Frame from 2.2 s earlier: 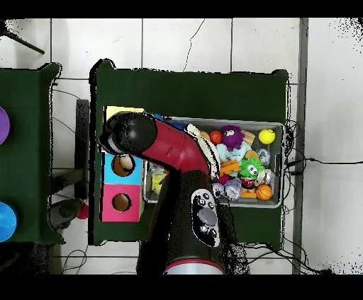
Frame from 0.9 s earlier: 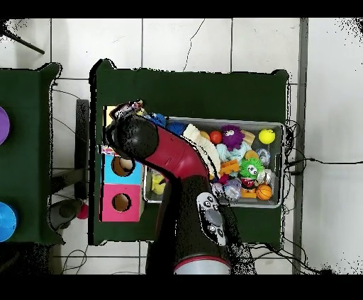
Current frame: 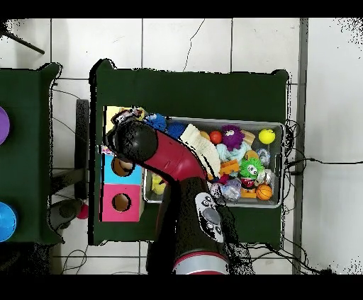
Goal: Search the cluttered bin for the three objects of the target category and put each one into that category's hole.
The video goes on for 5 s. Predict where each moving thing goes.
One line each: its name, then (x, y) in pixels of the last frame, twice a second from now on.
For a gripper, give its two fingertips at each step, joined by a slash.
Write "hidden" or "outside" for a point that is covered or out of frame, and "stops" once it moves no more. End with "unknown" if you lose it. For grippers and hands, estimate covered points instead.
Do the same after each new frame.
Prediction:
multicolored patterned wrapper: (131, 116) (131, 115) (129, 116) (126, 120) (125, 121) (125, 121) (125, 122) stops
gripper: (130, 122)/(130, 122) (129, 120)/(129, 120) (129, 122)/(129, 122) (127, 132)/(127, 132) (127, 132)/(127, 132) (128, 131)/(128, 131) (129, 129)/(129, 129) (131, 124)/(131, 124) (131, 124)/(131, 124) (131, 125)/(131, 125) (127, 122)/(130, 124)

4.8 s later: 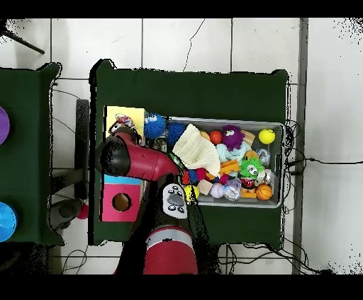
gripper: (131, 125)/(131, 125) (125, 122)/(132, 126) (124, 123)/(131, 128) (124, 124)/(131, 129) (123, 125)/(130, 130) (123, 124)/(131, 130) (122, 124)/(131, 130) (121, 124)/(131, 131) (130, 129)/(140, 136) (136, 127)/(146, 134) (138, 128)/(148, 136)

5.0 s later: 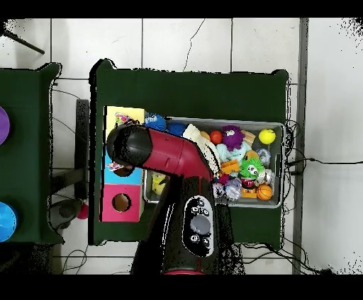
gripper: (138, 128)/(148, 136) (140, 134)/(150, 142) (134, 142)/(143, 151) (127, 147)/(135, 156) (129, 150)/(138, 159) (134, 148)/(142, 156) (140, 145)/(146, 151) (142, 152)/(142, 152) stops

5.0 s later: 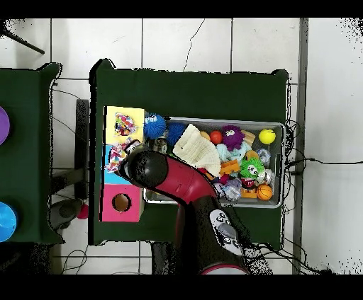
multicolored patterned wrapper: (119, 156) (119, 156) (120, 156) (118, 156) (117, 156) (113, 154) (112, 153) (112, 153) (112, 153) hidden hidden
gripper: (140, 151)/(140, 151) (134, 146)/(142, 155) (130, 148)/(138, 156) (125, 156)/(135, 165) (128, 152)/(137, 161) (129, 147)/(138, 155) (126, 152)/(136, 161) (124, 152)/(134, 161) (121, 141)/(130, 151) (121, 133)/(130, 143) (117, 137)/(126, 147)

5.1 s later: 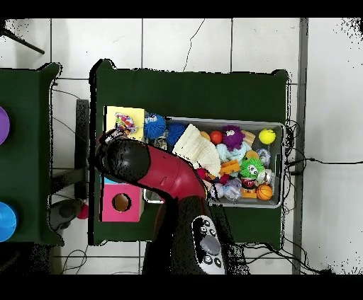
multicolored patterned wrapper: hidden hidden (113, 153) (113, 153) (113, 153) (113, 154) (115, 157) (117, 161) hidden hidden hidden
gripper: (117, 137)/(126, 147) (118, 140)/(127, 149) (117, 146)/(126, 155) (114, 152)/(123, 161) (113, 149)/(121, 158) (111, 148)/(119, 158) (106, 152)/(115, 161) (109, 157)/(118, 165) (115, 157)/(121, 161) (122, 159)/(122, 159) (127, 164)/(127, 164)

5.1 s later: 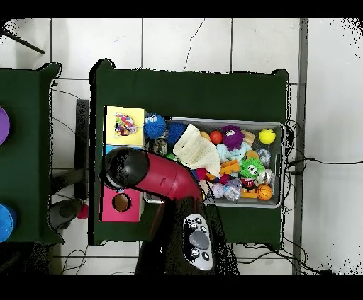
gripper: (128, 168)/(128, 168) (131, 162)/(131, 162) (136, 149)/(136, 149) (140, 141)/(140, 141) (139, 135)/(139, 135) (136, 121)/(136, 121) (137, 113)/(137, 113) (140, 111)/(140, 111) (136, 110)/(136, 110) (128, 104)/(128, 104) (127, 105)/(127, 105)

